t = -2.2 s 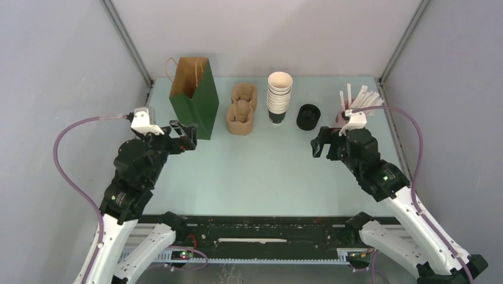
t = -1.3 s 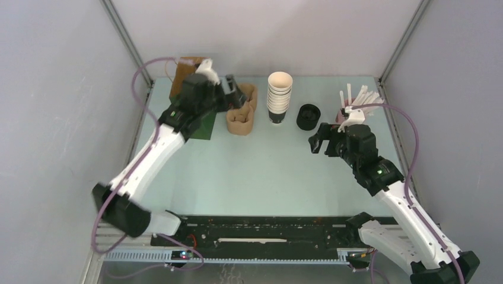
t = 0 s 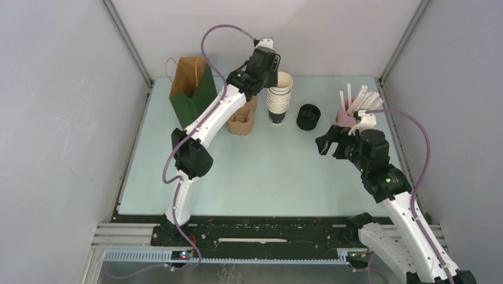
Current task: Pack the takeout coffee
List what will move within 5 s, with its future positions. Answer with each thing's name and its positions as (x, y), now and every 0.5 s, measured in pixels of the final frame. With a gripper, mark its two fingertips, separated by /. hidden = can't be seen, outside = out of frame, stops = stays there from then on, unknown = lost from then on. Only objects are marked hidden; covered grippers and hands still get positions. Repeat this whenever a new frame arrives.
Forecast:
black paper coffee cup: (279, 87) (279, 87) (279, 87) (279, 87) (279, 87) (279, 79) (275, 72) (263, 117) (277, 163) (282, 165) (281, 167)
robot's left gripper: (262, 78)/(273, 78) (265, 77)/(271, 77) (267, 77)/(272, 77) (269, 78)/(269, 78) (269, 78)/(269, 78) (270, 70)/(270, 70) (265, 55)/(265, 55) (250, 111)/(250, 111) (267, 152)/(267, 152) (272, 156)/(272, 156) (272, 158)/(272, 158)
robot's right gripper: (317, 139)/(338, 140) (318, 140)/(338, 141) (318, 140)/(339, 141) (318, 140)/(339, 141) (317, 140)/(338, 141) (310, 134)/(329, 136) (309, 126)/(327, 128) (318, 135)/(338, 136) (315, 142)/(335, 142) stops

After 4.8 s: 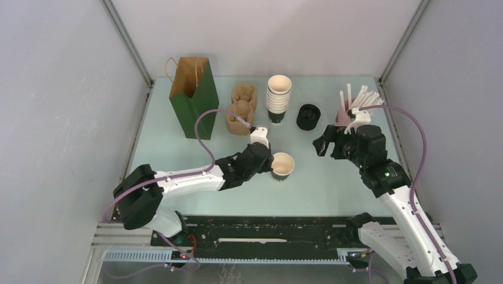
black plastic cup lid: (309, 114) (309, 114) (309, 114) (309, 114) (309, 114) (309, 114) (309, 114) (309, 114) (309, 114) (298, 116) (284, 120)
robot's left gripper: (272, 157)/(272, 157) (270, 157)/(272, 158) (252, 152)/(270, 155) (238, 149)/(258, 155) (235, 153)/(256, 159) (236, 154)/(257, 160) (236, 153)/(257, 159) (235, 154)/(257, 159) (235, 154)/(256, 160) (235, 155)/(256, 160) (233, 148)/(255, 153)
robot's right gripper: (314, 142)/(334, 142) (314, 142)/(335, 142) (307, 141)/(326, 140) (299, 113)/(310, 111) (298, 112)/(306, 111) (298, 113)/(305, 112) (299, 114)/(304, 114) (300, 114)/(302, 114) (301, 113)/(302, 113) (301, 109)/(302, 108) (284, 111)/(284, 111)

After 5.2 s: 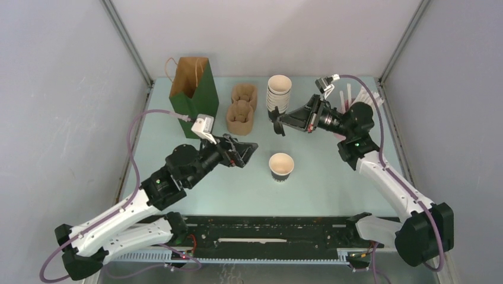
black plastic cup lid: (277, 122) (273, 133) (273, 135) (272, 135) (272, 136) (270, 139) (269, 143) (274, 151) (279, 160) (281, 163) (281, 164)
robot's left gripper: (238, 139)/(256, 143) (251, 133)/(259, 135) (266, 139)/(274, 135) (268, 136)/(272, 131) (268, 136)/(272, 131) (267, 136)/(271, 132) (262, 142)/(270, 138) (269, 142)/(286, 146) (275, 152)/(291, 160) (276, 156)/(291, 165) (277, 156)/(292, 166)
robot's right gripper: (278, 118)/(278, 118) (277, 129)/(276, 129) (276, 132)/(276, 132) (276, 133)/(275, 133) (275, 134)/(275, 134) (274, 135)/(274, 135) (286, 137)/(285, 136) (319, 141)/(331, 142) (328, 147)/(346, 147) (329, 147)/(350, 148) (329, 148)/(350, 149)

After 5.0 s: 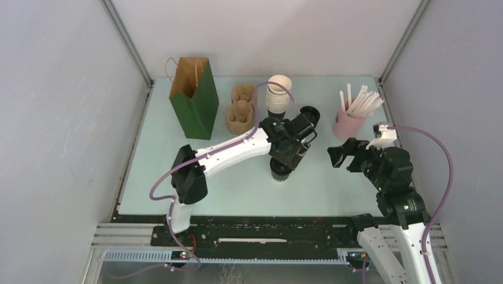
robot's left gripper: (276, 156)/(291, 166) (276, 156)/(291, 166) (276, 157)/(291, 167) (277, 157)/(292, 167) (276, 156)/(291, 166) (275, 156)/(292, 167) (265, 142)/(287, 154) (257, 160)/(270, 160) (267, 156)/(275, 153) (265, 162)/(272, 160) (269, 161)/(273, 159)
robot's right gripper: (329, 148)/(350, 149) (329, 149)/(350, 150) (329, 149)/(350, 150) (329, 149)/(350, 150) (329, 149)/(350, 150) (328, 149)/(349, 150) (327, 149)/(347, 150) (302, 155)/(312, 157) (300, 154)/(302, 156) (297, 157)/(299, 159) (295, 160)/(296, 161)

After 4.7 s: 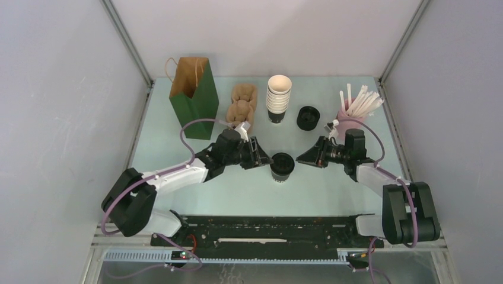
robot's left gripper: (265, 162)/(272, 160) (270, 160)/(274, 159) (264, 163)/(271, 161) (266, 163)/(271, 161) (268, 162)/(273, 160) (261, 161)/(270, 157) (257, 166)/(266, 161) (259, 169)/(268, 165) stops
robot's right gripper: (296, 158)/(298, 160) (295, 159)/(296, 160) (296, 160)/(297, 161) (294, 160)/(296, 161) (294, 160)/(295, 161) (295, 160)/(298, 161) (277, 156)/(294, 149) (279, 167)/(297, 157) (277, 166)/(292, 156) stops

